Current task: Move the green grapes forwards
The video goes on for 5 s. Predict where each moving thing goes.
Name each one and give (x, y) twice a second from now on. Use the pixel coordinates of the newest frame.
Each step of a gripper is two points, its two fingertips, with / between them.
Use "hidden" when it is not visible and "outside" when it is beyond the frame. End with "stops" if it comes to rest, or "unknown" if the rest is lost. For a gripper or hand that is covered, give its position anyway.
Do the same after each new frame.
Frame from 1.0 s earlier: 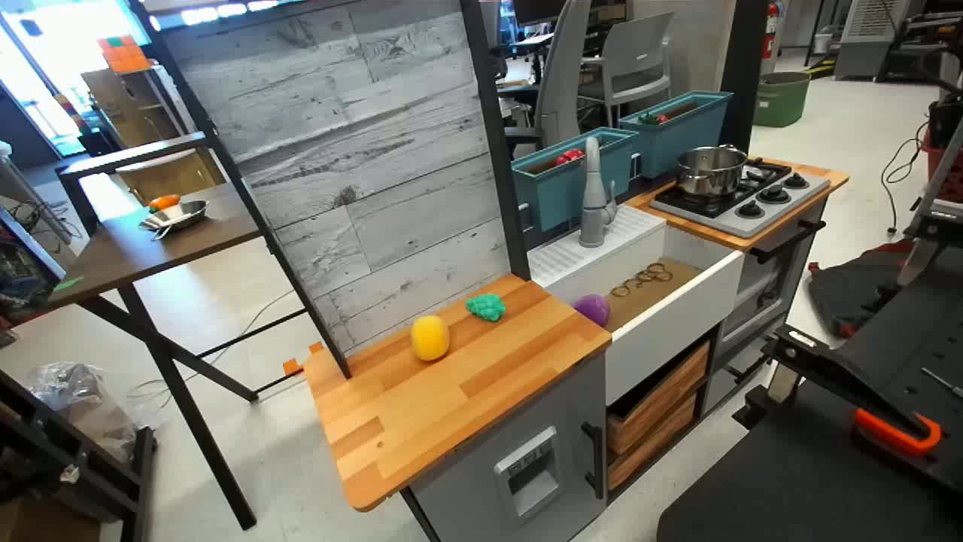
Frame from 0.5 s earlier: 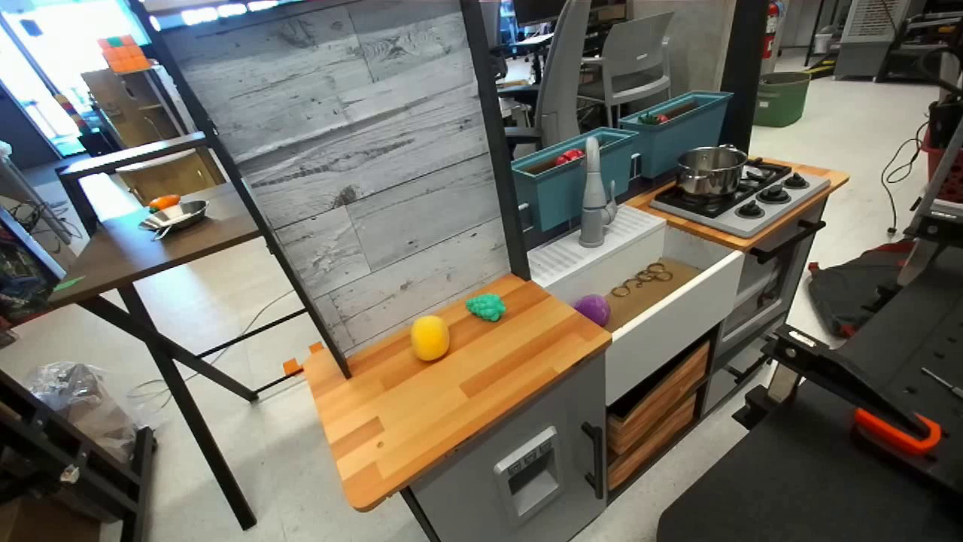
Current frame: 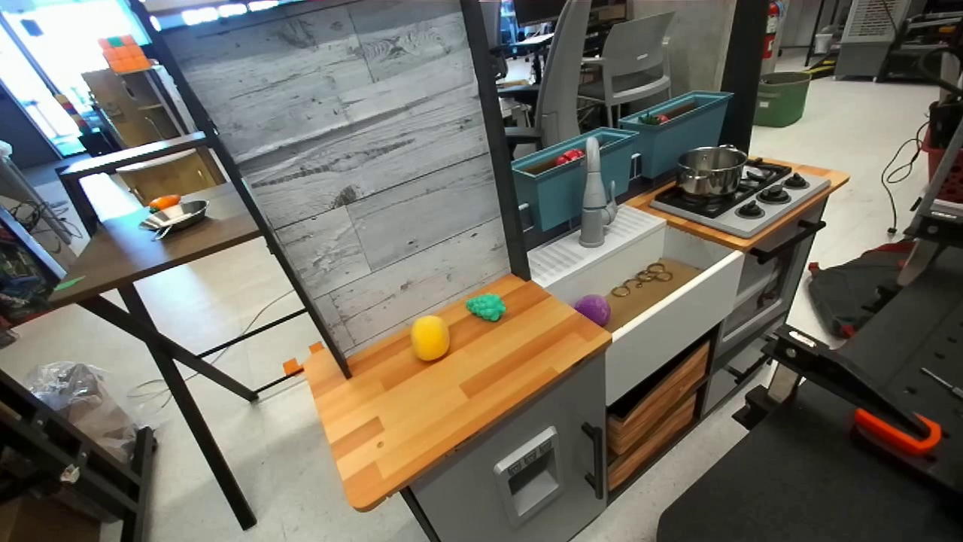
green toy grapes: (486, 307) (486, 307) (486, 307) (486, 307) (486, 307) (486, 307) (484, 307) (480, 307) (503, 299) (530, 295) (591, 330)
gripper: outside (729, 95)/(642, 141) (646, 229)/(579, 259) (524, 234)/(464, 244) (509, 256)/(455, 267) (516, 284)/(466, 297) (510, 303)/(465, 314) (490, 304)/(468, 309) (496, 298)/(477, 301) (551, 301)/(530, 306) (614, 338)/(591, 343)

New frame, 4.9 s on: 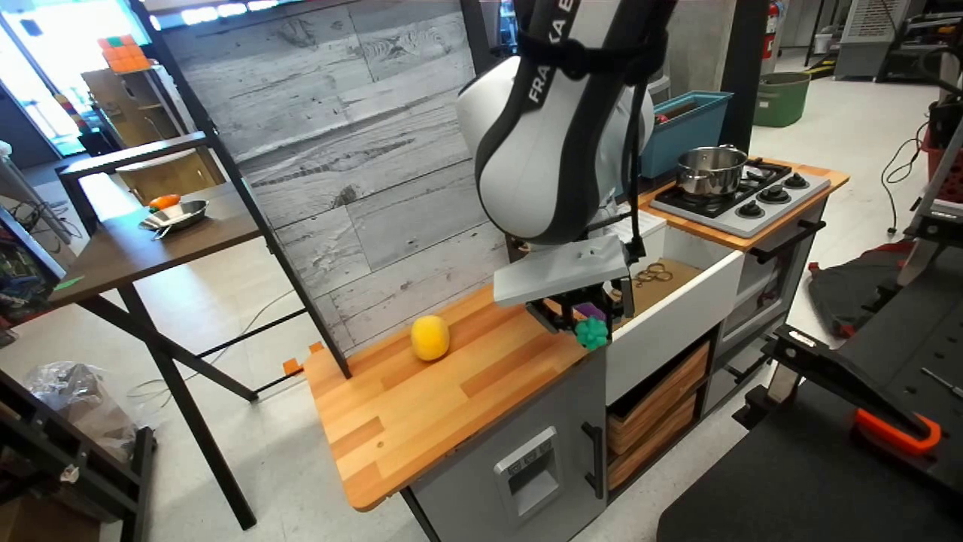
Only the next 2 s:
green toy grapes: (591, 331) (587, 324) (580, 330) (560, 329) (553, 328)
gripper: (611, 336)/(588, 342) (609, 328)/(587, 331) (598, 328)/(577, 331) (584, 322)/(554, 325) (579, 303)/(523, 310)

